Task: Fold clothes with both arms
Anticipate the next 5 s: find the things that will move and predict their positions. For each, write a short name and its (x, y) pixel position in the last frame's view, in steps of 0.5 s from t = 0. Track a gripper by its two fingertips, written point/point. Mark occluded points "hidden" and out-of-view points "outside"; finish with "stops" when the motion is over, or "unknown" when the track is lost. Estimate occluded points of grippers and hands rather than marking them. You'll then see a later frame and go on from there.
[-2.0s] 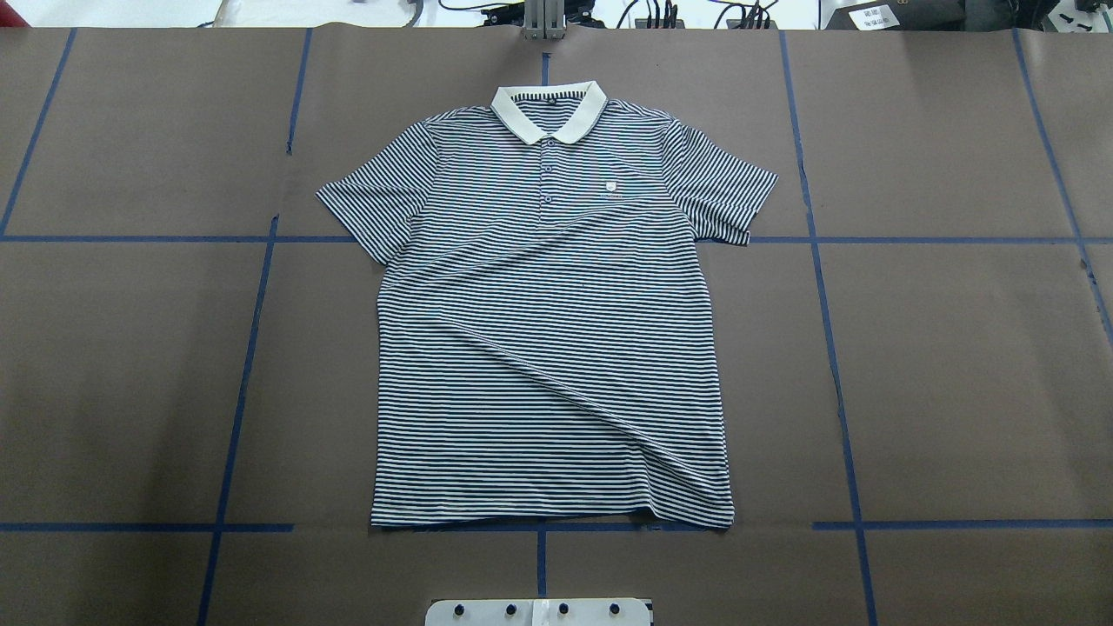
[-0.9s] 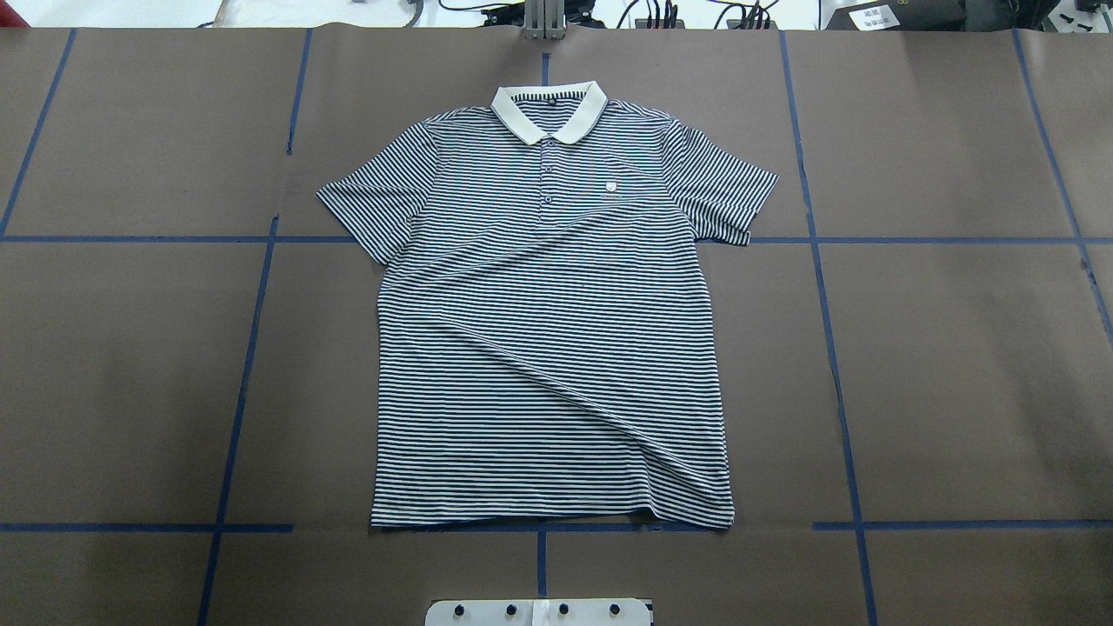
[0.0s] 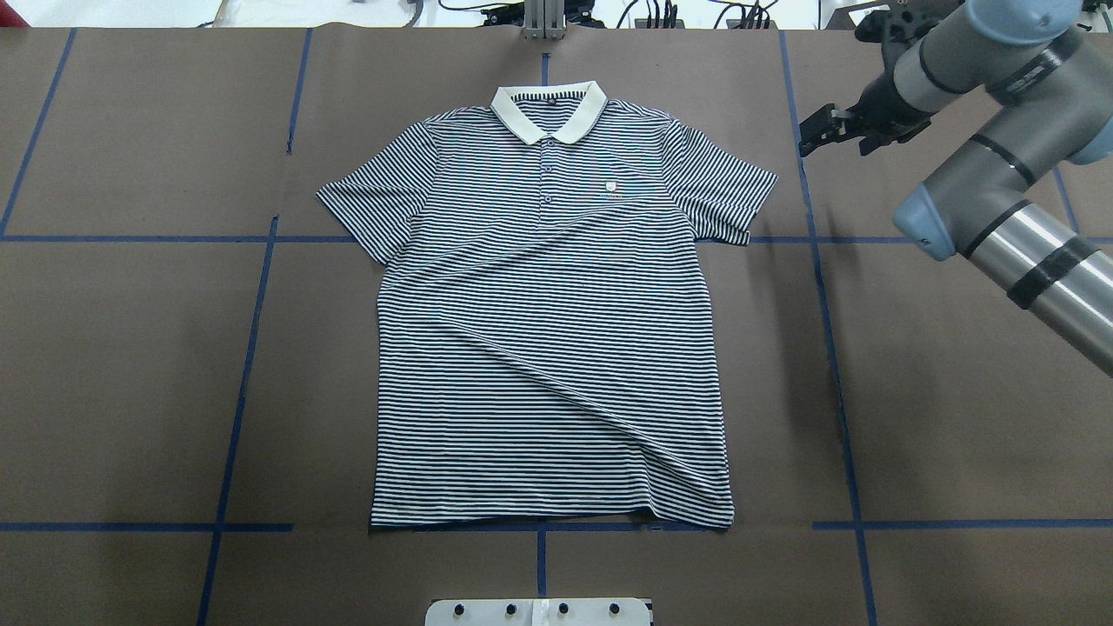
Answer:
robot's left gripper: outside outside outside outside outside outside outside outside outside outside (116, 130)/(184, 124)
robot's right gripper: (790, 158)/(845, 156) (738, 167)/(792, 162) (739, 175)/(792, 169) (740, 183)/(788, 177) (748, 181)/(765, 179) (738, 168)/(740, 167) (664, 183)/(666, 183) (606, 170)/(607, 170) (598, 154)/(602, 154) (564, 148)/(610, 148) (609, 170)/(674, 172)

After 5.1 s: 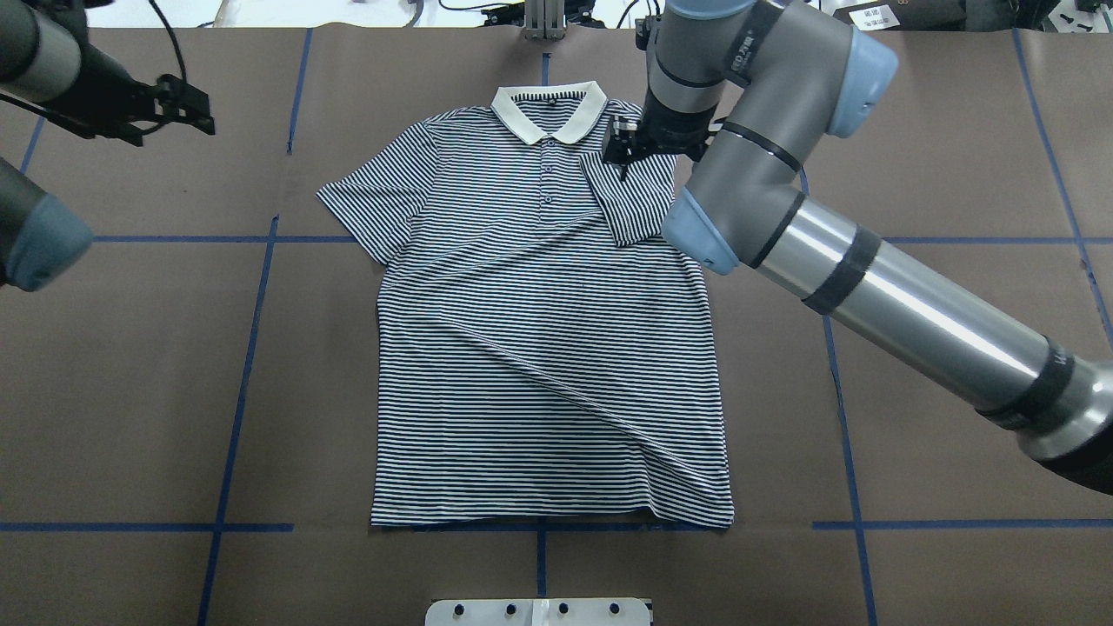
robot's left gripper: (164, 146)/(230, 134) (270, 170)/(328, 153) (304, 192)/(358, 178) (303, 194)/(356, 185) (306, 194)/(355, 186) (307, 197)/(355, 188) (320, 195)/(354, 189) (353, 182)/(354, 182) (414, 162)/(415, 161) (477, 167)/(478, 167) (482, 169)/(511, 158)
robot's right gripper: (645, 185)/(712, 183) (752, 228)/(822, 215) (755, 231)/(825, 219) (751, 229)/(821, 219) (751, 229)/(821, 219) (751, 229)/(821, 218) (751, 228)/(821, 218) (752, 229)/(822, 219) stops

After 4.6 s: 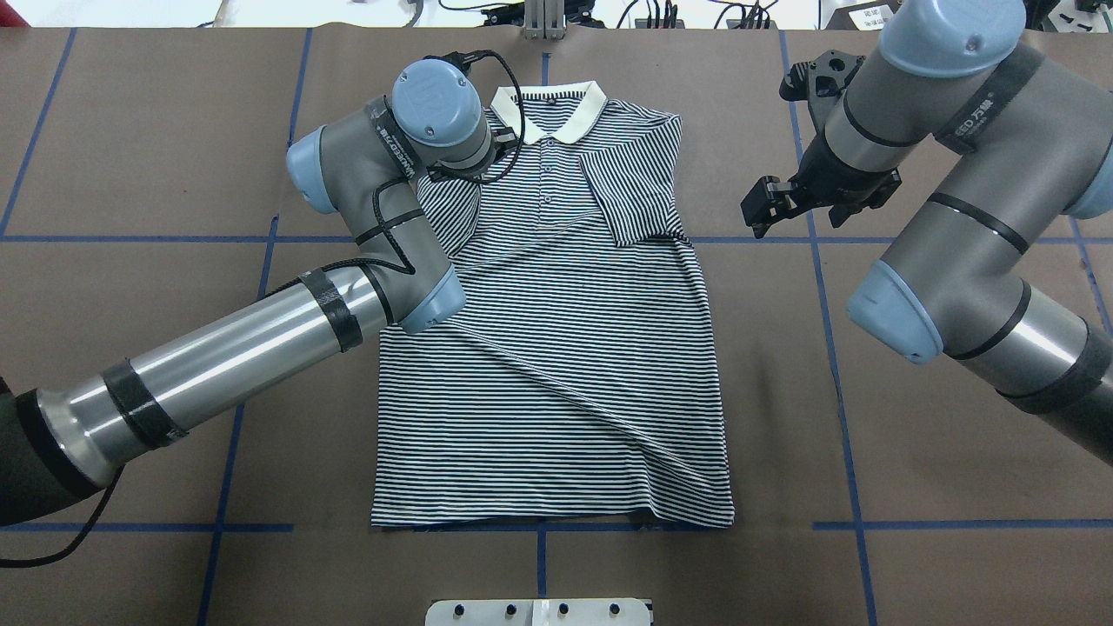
robot's left gripper: (479, 168)/(481, 167) (482, 169)/(516, 156) (439, 198)/(499, 182) (374, 239)/(442, 226) (355, 258)/(424, 244) (358, 260)/(427, 247) (363, 266)/(432, 253) (364, 267)/(433, 254) (366, 267)/(435, 255) (378, 298)/(446, 282) (382, 478)/(451, 446)
robot's right gripper: (758, 233)/(829, 223) (759, 234)/(829, 224) (742, 268)/(811, 267) (683, 382)/(750, 393) (671, 473)/(738, 485) (687, 496)/(754, 507) (688, 511)/(755, 520) (704, 521)/(736, 525) (718, 522)/(719, 523) (716, 509)/(717, 509) (713, 497)/(714, 498)

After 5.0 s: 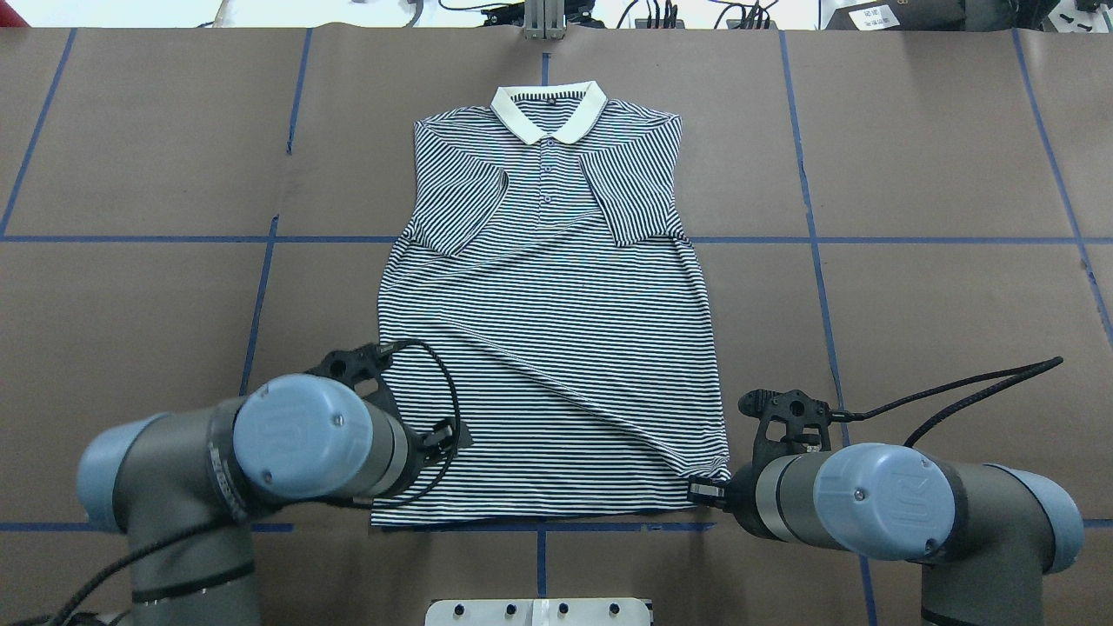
striped polo shirt: (550, 317) (550, 317) (550, 317) (550, 317) (550, 317) (549, 318) (548, 320) (554, 364) (550, 387) (544, 393) (543, 320)
robot's left gripper: (382, 478)/(451, 446) (353, 552)/(418, 514) (355, 550)/(418, 513) (354, 537)/(413, 502) (361, 528)/(407, 500) (386, 515)/(388, 514) (395, 514)/(397, 513) (389, 550)/(391, 549) (368, 617)/(371, 616) (359, 537)/(362, 536) (348, 382)/(350, 381)
robot's right gripper: (713, 497)/(714, 498) (709, 491)/(711, 492) (710, 486)/(711, 486) (711, 485)/(712, 485) (713, 485)/(714, 486) (712, 485)/(713, 485) (730, 489)/(731, 489) (767, 538)/(768, 538) (756, 603)/(758, 603) (750, 486)/(751, 486) (723, 316)/(725, 316)

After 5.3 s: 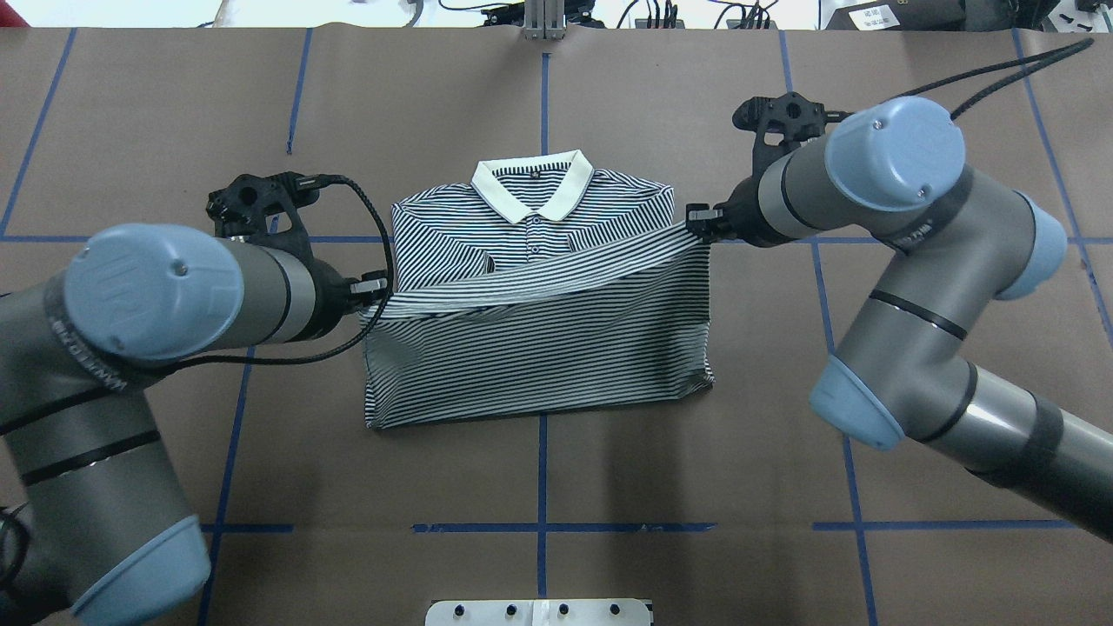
robot's left gripper: (359, 305)/(361, 304) (362, 237)/(364, 236) (371, 201)/(373, 200) (373, 194)/(375, 194) (380, 190)/(386, 188) (365, 194)/(405, 179) (367, 203)/(423, 180) stops
robot's right gripper: (708, 238)/(710, 238) (683, 184)/(685, 184) (674, 163)/(675, 163) (672, 152)/(673, 152) (670, 157)/(671, 158) (653, 169)/(686, 172) (654, 219)/(711, 226) (676, 291)/(733, 297) (673, 328)/(731, 333) (670, 340)/(723, 343) (691, 344)/(702, 344)

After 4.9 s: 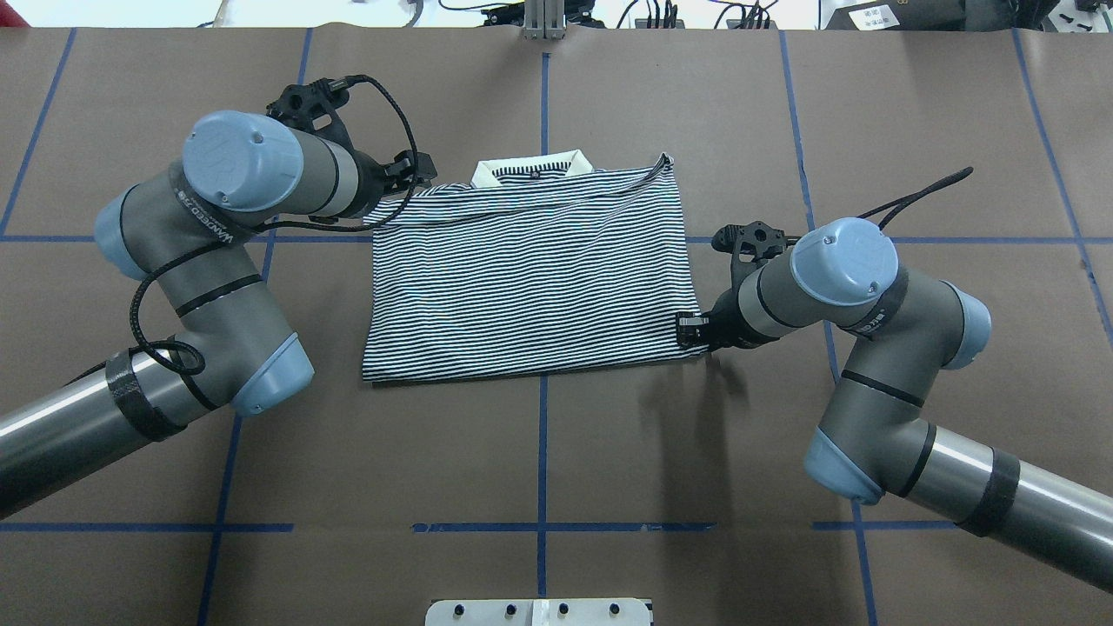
striped polo shirt: (534, 271) (585, 330) (636, 388) (680, 439) (679, 442) (678, 443) (678, 443) (678, 443) (677, 443) (670, 437) (643, 424)
robot's left gripper: (367, 207)/(424, 181) (369, 205)/(426, 179) (374, 204)/(431, 178) (378, 207)/(436, 181) (420, 325)/(481, 296) (447, 456)/(507, 422) (453, 470)/(509, 436) (459, 466)/(509, 435) (479, 453)/(494, 444) (478, 418)/(479, 417) (445, 329)/(447, 328)
robot's right gripper: (684, 344)/(706, 345) (710, 350)/(712, 350) (797, 470)/(798, 470) (815, 609)/(819, 608) (761, 526)/(816, 531) (744, 447)/(811, 460) (746, 440)/(813, 453) stops

